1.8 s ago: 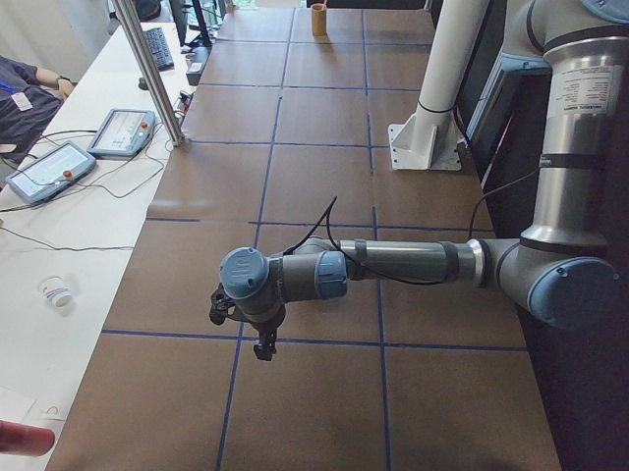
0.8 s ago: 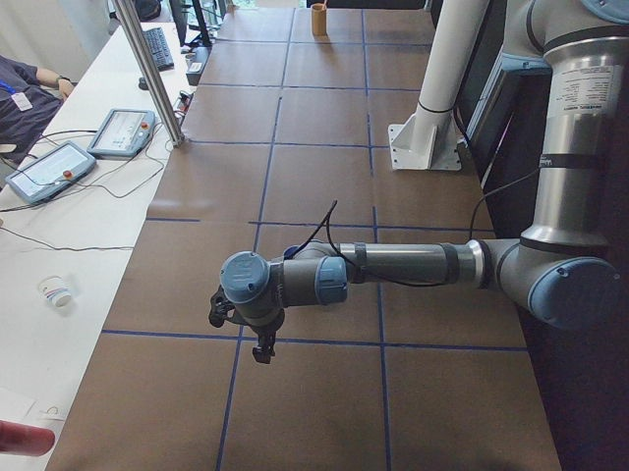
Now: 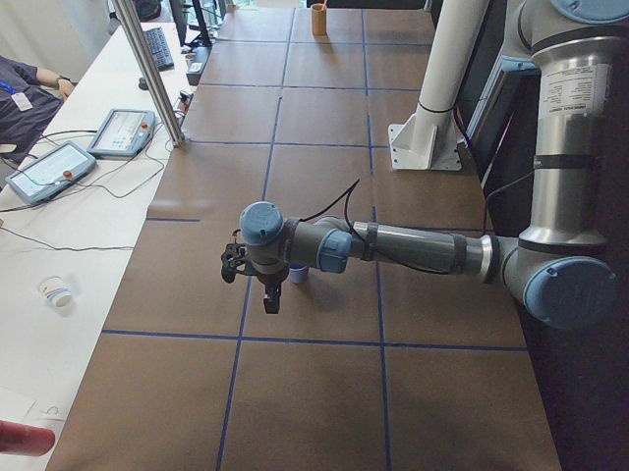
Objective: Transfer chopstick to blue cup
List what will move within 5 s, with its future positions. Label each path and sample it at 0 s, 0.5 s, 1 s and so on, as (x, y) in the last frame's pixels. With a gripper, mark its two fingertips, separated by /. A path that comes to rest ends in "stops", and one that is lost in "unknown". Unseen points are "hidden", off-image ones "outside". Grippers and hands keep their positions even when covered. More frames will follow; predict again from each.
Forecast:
blue cup: (298, 265) (298, 265) (298, 265) (298, 265) (298, 262) (298, 241) (291, 178) (304, 138) (308, 131) (310, 132) (313, 134)
robot's left gripper: (276, 309)/(280, 277) (287, 291)/(288, 261) (296, 286)/(296, 258) (301, 288)/(302, 262) (299, 284)/(299, 270) (299, 252)/(299, 251) (294, 186)/(293, 185) (308, 137)/(308, 136) (310, 134)/(310, 133) (313, 137)/(313, 136) (316, 137)/(316, 136)

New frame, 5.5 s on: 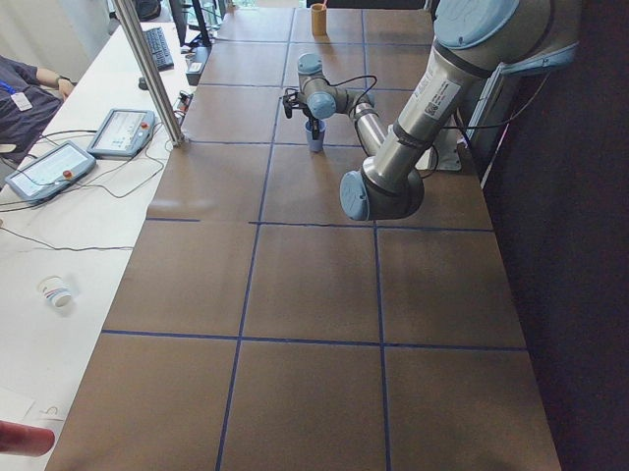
robot's left gripper: (316, 139)/(315, 129) (308, 124)/(304, 105) (308, 121)/(302, 100) (301, 136)/(297, 115) stops
robot's right gripper: (313, 1)/outside outside (315, 3)/outside (319, 2)/outside (327, 4)/outside (330, 5)/outside (329, 4)/outside (328, 3)/outside outside outside outside

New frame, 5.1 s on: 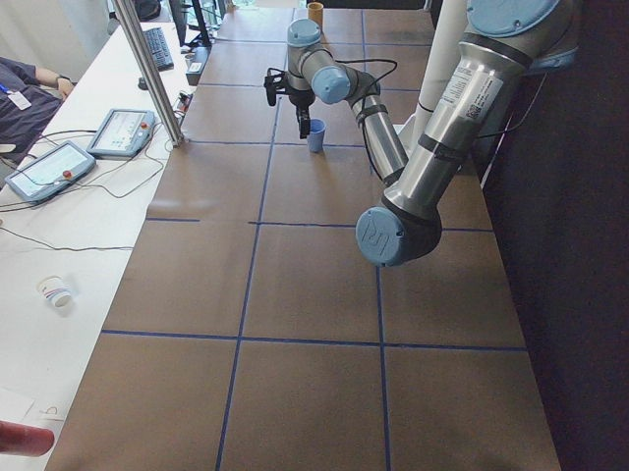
pink chopstick: hidden hidden hidden hidden (310, 59) (319, 82) (323, 104) (324, 116) (325, 123) stops
robot's left gripper: (304, 139)/(300, 117) (304, 143)/(300, 121) (297, 160)/(296, 138) (281, 191)/(284, 168) (257, 236)/(265, 210) (249, 280)/(260, 251) (253, 289)/(264, 259) (253, 289)/(264, 260) (253, 290)/(264, 260) (255, 293)/(266, 263) (257, 312)/(268, 279)
robot's right gripper: outside outside outside (297, 12)/(298, 11) (316, 38)/(316, 37) (331, 69)/(332, 67) (336, 91)/(336, 90) (336, 100)/(336, 98) (330, 105)/(333, 96) (318, 82)/(322, 73) (309, 54)/(310, 45)

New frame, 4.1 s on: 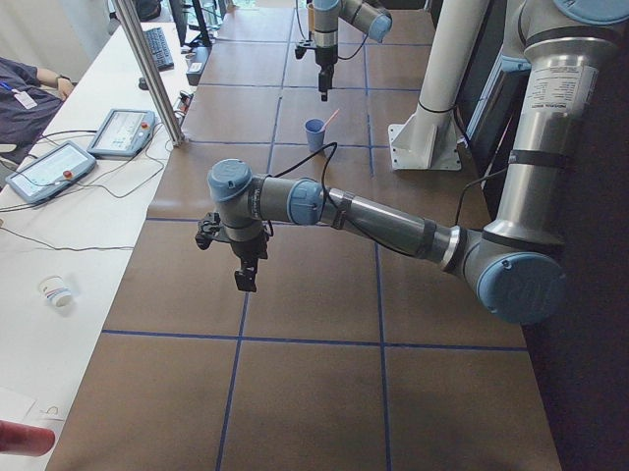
robot's left gripper: (254, 290)/(264, 260) (256, 298)/(267, 267) (260, 318)/(270, 285) (277, 337)/(285, 301) (284, 345)/(289, 309) (282, 350)/(285, 314) stops
robot's right gripper: (327, 102)/(330, 92) (315, 73)/(319, 64) (306, 46)/(307, 36) (304, 19)/(303, 10) (302, 13)/(302, 6) (303, 6)/outside (312, 3)/outside stops

